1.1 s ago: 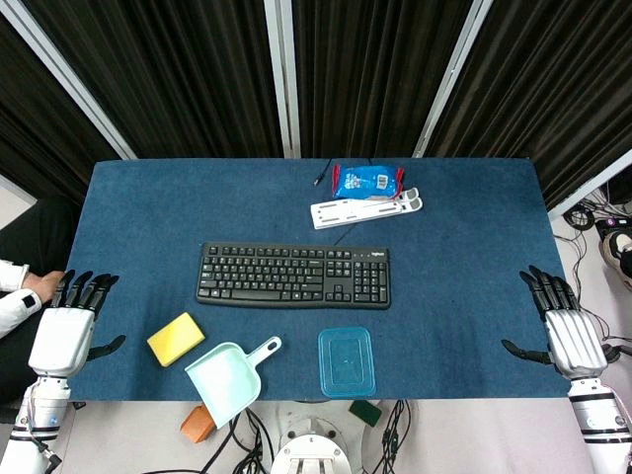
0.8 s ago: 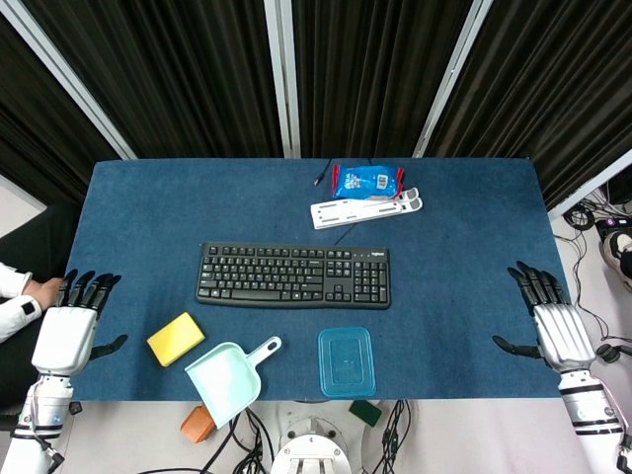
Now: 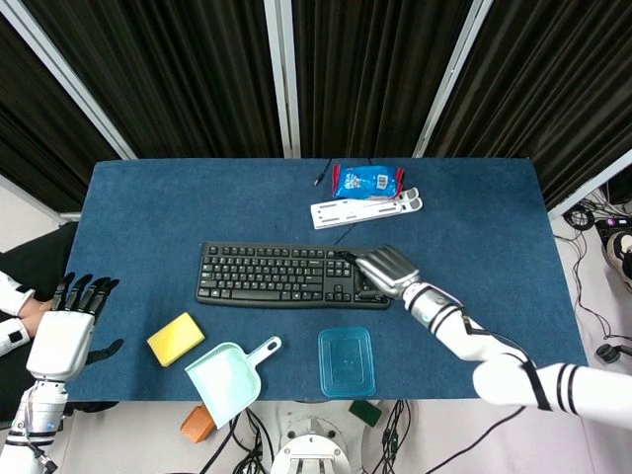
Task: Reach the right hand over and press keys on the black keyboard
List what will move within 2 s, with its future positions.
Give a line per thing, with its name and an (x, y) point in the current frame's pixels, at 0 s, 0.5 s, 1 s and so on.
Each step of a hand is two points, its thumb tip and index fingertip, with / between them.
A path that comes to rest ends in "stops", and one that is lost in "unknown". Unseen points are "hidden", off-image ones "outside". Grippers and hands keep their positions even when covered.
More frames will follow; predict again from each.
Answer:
right robot hand: (358, 294)/(337, 254) (302, 288)/(290, 261) (297, 285)/(287, 260) (302, 277)/(292, 250) (330, 255)/(317, 216)

